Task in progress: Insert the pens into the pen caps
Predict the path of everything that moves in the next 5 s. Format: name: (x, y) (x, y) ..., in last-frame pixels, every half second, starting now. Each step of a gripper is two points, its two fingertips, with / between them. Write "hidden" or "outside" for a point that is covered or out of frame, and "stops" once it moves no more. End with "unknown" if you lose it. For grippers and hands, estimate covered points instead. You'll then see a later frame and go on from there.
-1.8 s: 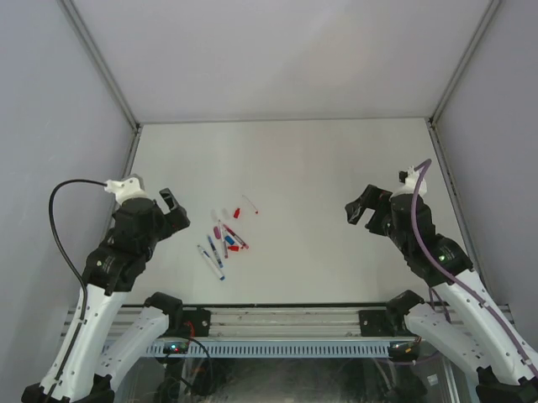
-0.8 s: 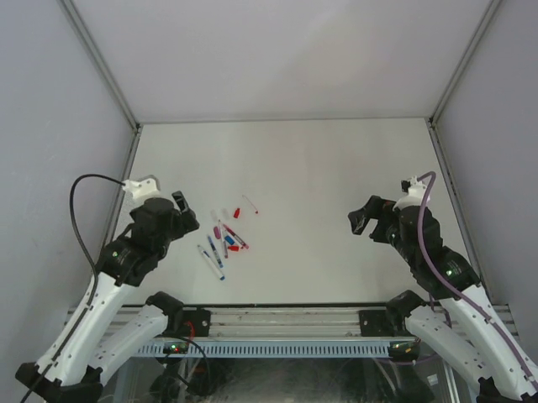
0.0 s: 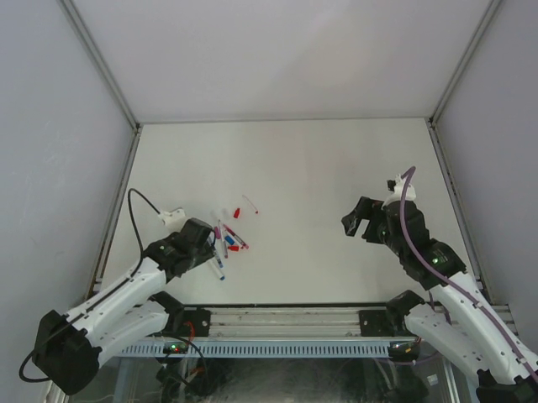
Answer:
white marker with blue end: (211, 263) (211, 263) (211, 263) (211, 262) (209, 264) (206, 264) (204, 257) (213, 245) (232, 236) (243, 231) (243, 230)
robot's left gripper: (192, 259)/(208, 251) (195, 262)/(210, 254) (198, 264)/(209, 259) (201, 262)/(209, 258) (203, 260)/(209, 256) (203, 260)/(206, 258) (199, 254)/(202, 253) (206, 237)/(209, 236) (231, 229)/(235, 228) (242, 223)/(245, 223) (242, 220)/(245, 220)
robot's right gripper: (344, 218)/(369, 223) (341, 220)/(365, 224) (337, 219)/(362, 223) (337, 219)/(362, 223) (337, 219)/(361, 224) (338, 219)/(362, 223) (340, 217)/(364, 220) (308, 233)/(327, 229) (272, 241)/(287, 235) (254, 244)/(262, 240) (245, 243)/(250, 242)

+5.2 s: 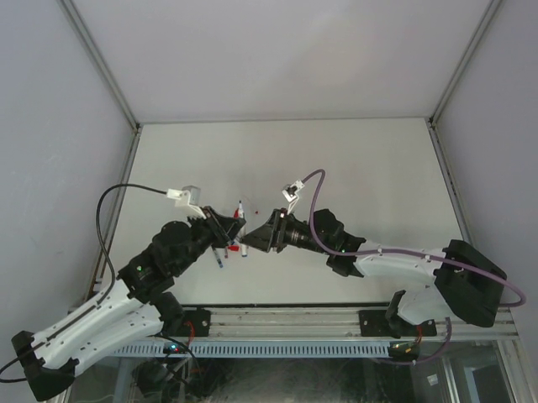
white marker with blue end: (242, 229) (240, 230) (242, 232) (241, 231) (241, 233) (242, 237) (242, 237) (243, 236) (249, 236) (267, 233) (298, 238)
robot's left gripper: (240, 220)/(243, 220) (238, 222)/(241, 222) (241, 223)/(243, 223) (240, 222)/(242, 222) (237, 222)/(243, 222) (237, 222)/(243, 223) (242, 223)/(242, 223) (242, 222)/(242, 222) (244, 222)/(244, 222) (234, 222)/(245, 224) (218, 217)/(239, 215)
robot's right gripper: (241, 240)/(246, 238) (238, 245)/(242, 243) (239, 241)/(242, 239) (238, 239)/(238, 238) (239, 239)/(239, 239) (239, 246)/(239, 246) (239, 247)/(239, 246) (236, 243)/(237, 239) (234, 239)/(234, 238) (246, 234)/(247, 233) (295, 241)/(297, 240)

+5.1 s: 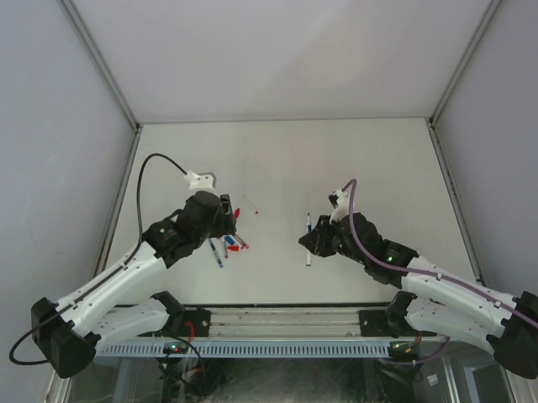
white marker with blue end: (308, 240) (313, 243) (313, 245) (312, 247) (310, 250) (308, 250) (308, 250) (311, 249) (319, 245) (335, 239) (348, 237)
robot's left gripper: (214, 221)/(234, 219) (222, 241)/(233, 238) (224, 239)/(232, 237) (226, 240)/(232, 239) (225, 241)/(231, 239) (225, 240)/(232, 237) (225, 241)/(232, 239) (226, 242)/(232, 239) (224, 236)/(228, 234) (264, 241)/(268, 242) (273, 255)/(278, 256)
robot's right gripper: (300, 240)/(302, 240) (305, 244)/(307, 244) (306, 247)/(308, 246) (305, 248)/(307, 248) (302, 251)/(305, 250) (301, 251)/(303, 251) (301, 251)/(303, 251) (300, 251)/(303, 251) (301, 251)/(304, 251) (330, 235)/(332, 236) (340, 238)/(343, 238)

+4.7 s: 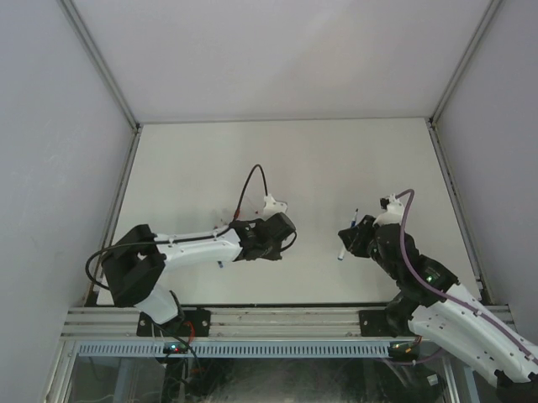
white marker with blue end: (348, 235) (348, 239) (347, 241) (346, 242) (343, 238) (329, 237) (305, 243) (282, 249) (269, 252) stops
robot's left gripper: (272, 250)/(277, 251) (272, 258)/(278, 260) (273, 255)/(282, 258) (273, 256)/(279, 257) (273, 245)/(273, 245) (273, 213)/(273, 213) (258, 208)/(258, 208) (261, 210)/(261, 210) (264, 211)/(264, 211) (264, 212)/(265, 212) (269, 216)/(269, 216)
robot's right gripper: (340, 233)/(342, 234) (340, 239)/(342, 239) (339, 240)/(342, 240) (338, 241)/(341, 242) (337, 239)/(339, 239) (314, 236)/(316, 235) (277, 257)/(278, 255) (258, 254)/(259, 252) (258, 255)/(259, 253) (259, 253)/(260, 251) (261, 252)/(262, 250)

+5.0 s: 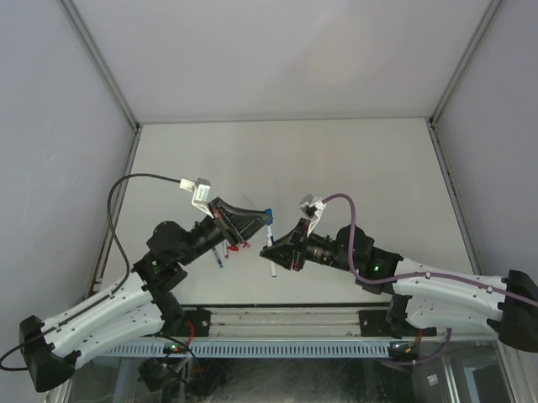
white marker with blue end: (272, 249) (272, 246) (276, 243) (280, 242) (286, 235) (287, 228) (288, 221) (290, 218) (288, 222) (290, 214) (310, 196)
blue pen cap: (269, 217) (271, 221) (274, 219) (277, 218) (278, 212) (281, 205) (282, 199) (284, 196) (283, 201) (291, 193) (319, 173)
robot's left gripper: (269, 215)/(269, 215) (271, 219)/(271, 219) (275, 219)/(275, 219) (278, 218)/(278, 218) (279, 213)/(279, 213) (279, 207)/(279, 207) (284, 203)/(284, 203) (288, 200)/(288, 200) (284, 204)/(285, 207) (283, 215)/(289, 226) (271, 225)/(278, 242)
robot's right gripper: (261, 252)/(262, 250) (263, 247)/(264, 246) (267, 243)/(268, 241) (271, 241)/(272, 239) (277, 233)/(278, 231) (276, 226)/(277, 224) (280, 220)/(281, 217) (281, 216)/(282, 214) (277, 223)/(279, 221) (278, 217)/(279, 214) (298, 193)/(300, 191)

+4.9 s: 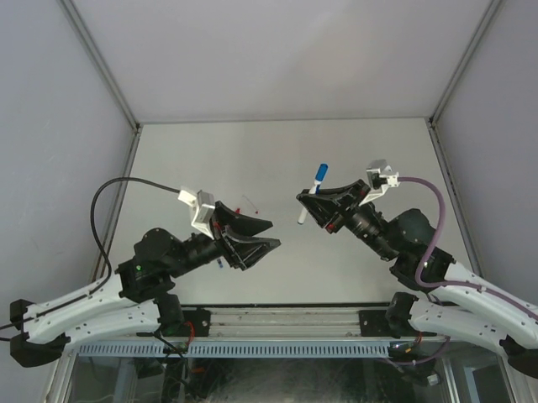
white marker with blue end: (312, 195) (297, 205) (286, 211) (282, 213) (279, 216) (277, 218) (268, 210) (269, 211) (275, 216) (276, 217) (276, 222)
blue pen cap: (321, 172) (304, 183) (291, 191) (287, 193) (284, 195) (283, 198) (271, 191) (272, 193) (279, 199) (280, 201) (281, 206)
robot's left gripper: (271, 225)/(278, 241) (282, 228)/(289, 243) (287, 232)/(289, 237) (286, 232)/(288, 237) (284, 229)/(287, 237) (283, 231)/(284, 233) (271, 223)/(273, 226) (273, 226)/(275, 229) (278, 233)/(280, 236) stops
robot's right gripper: (298, 194)/(300, 192) (281, 208)/(282, 206) (270, 220)/(271, 217) (268, 219)/(269, 217) (265, 225)/(266, 223) (264, 223)/(265, 221) (282, 222)/(286, 214) (299, 196)/(311, 183) (272, 191)/(279, 183) (272, 195)/(274, 193) (269, 198)/(271, 196)

